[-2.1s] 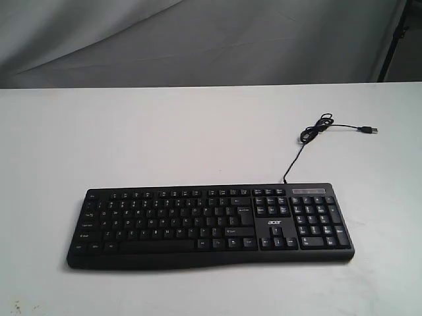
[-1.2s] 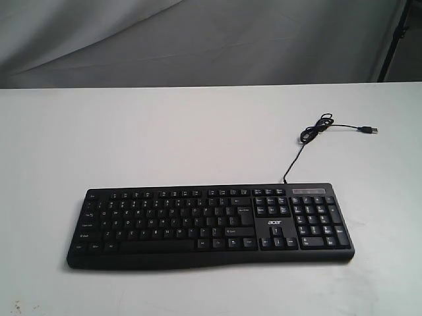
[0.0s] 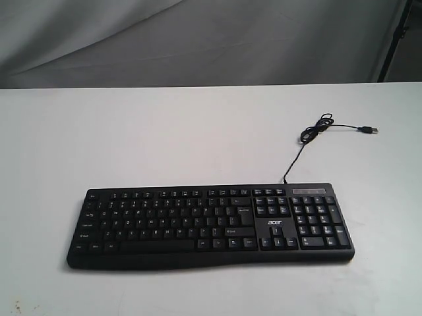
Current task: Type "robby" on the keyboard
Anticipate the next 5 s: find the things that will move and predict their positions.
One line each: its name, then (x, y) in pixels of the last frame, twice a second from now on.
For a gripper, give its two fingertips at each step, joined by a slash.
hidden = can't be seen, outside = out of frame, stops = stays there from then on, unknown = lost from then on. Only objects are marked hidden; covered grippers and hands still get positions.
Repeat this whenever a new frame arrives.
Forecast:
robot's right gripper: outside outside outside outside (153, 127)/(153, 127) (136, 165)/(136, 165) (130, 191)/(130, 191) (128, 192)/(128, 192) (128, 209)/(128, 209) (129, 205)/(129, 205) (131, 206)/(131, 206)

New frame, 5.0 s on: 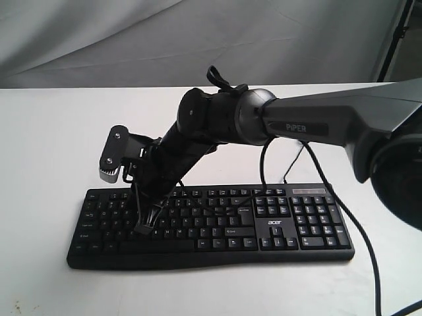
robot's right gripper: (131, 206)/(131, 206) (131, 206)/(131, 206) (131, 206)/(131, 206) (131, 206)/(131, 206) (132, 213)/(132, 213) (131, 200)/(131, 200) (140, 201)/(140, 201) (181, 194)/(181, 194) (184, 198)/(184, 198) (186, 200)/(186, 200) (190, 203)/(190, 203)

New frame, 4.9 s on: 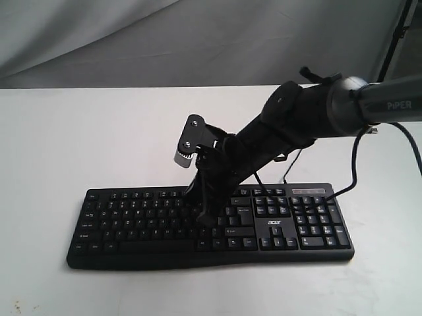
robot's right gripper: (187, 201)/(187, 201) (189, 205)/(189, 205) (189, 207)/(189, 207) (190, 212)/(190, 212) (164, 214)/(164, 214) (146, 223)/(146, 223) (146, 225)/(146, 225) (149, 232)/(149, 232) (149, 233)/(149, 233) (145, 221)/(145, 221) (151, 235)/(151, 235)

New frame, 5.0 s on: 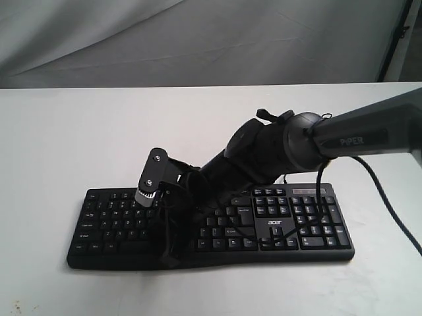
robot's right gripper: (151, 235)/(151, 235) (149, 226)/(149, 226) (151, 203)/(151, 203) (154, 203)/(154, 203) (155, 203)/(155, 203) (157, 199)/(157, 199) (156, 215)/(156, 215) (148, 165)/(148, 165) (205, 45)/(205, 45) (306, 48)/(306, 48) (362, 76)/(362, 76)

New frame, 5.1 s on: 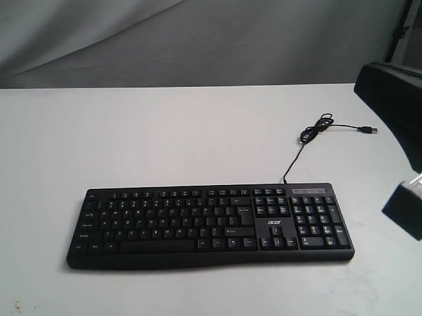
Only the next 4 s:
robot's right gripper: (363, 76)/(363, 76) outside outside outside outside outside outside stops

